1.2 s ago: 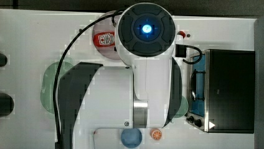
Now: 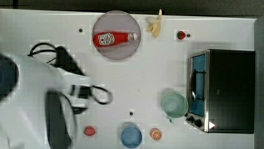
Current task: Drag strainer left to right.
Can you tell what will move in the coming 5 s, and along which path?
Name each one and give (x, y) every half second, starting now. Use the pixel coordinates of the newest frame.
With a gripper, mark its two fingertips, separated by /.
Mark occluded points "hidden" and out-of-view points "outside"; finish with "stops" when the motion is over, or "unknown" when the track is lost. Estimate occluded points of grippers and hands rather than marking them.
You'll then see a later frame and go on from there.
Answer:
green oval strainer: (61, 88) (61, 88) (61, 88) (63, 89) (67, 90) (76, 89) (92, 89) (112, 87) (128, 87) (137, 88) (142, 89)
gripper: (79, 101)/(64, 79) (57, 113)/(53, 94) (52, 101)/(48, 82) (74, 106)/(73, 90) (79, 100)/(79, 84) (89, 97)/(90, 80) (105, 98)/(106, 82) (124, 95)/(126, 79) (140, 96)/(141, 80) (148, 98)/(149, 82) (151, 101)/(151, 85)

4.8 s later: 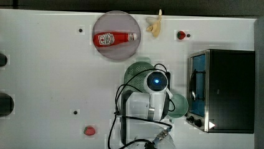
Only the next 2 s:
gripper: (151, 97)/(152, 81) (149, 102)/(144, 85) (159, 80)/(145, 58) (166, 103)/(147, 76) (162, 101)/(143, 77)

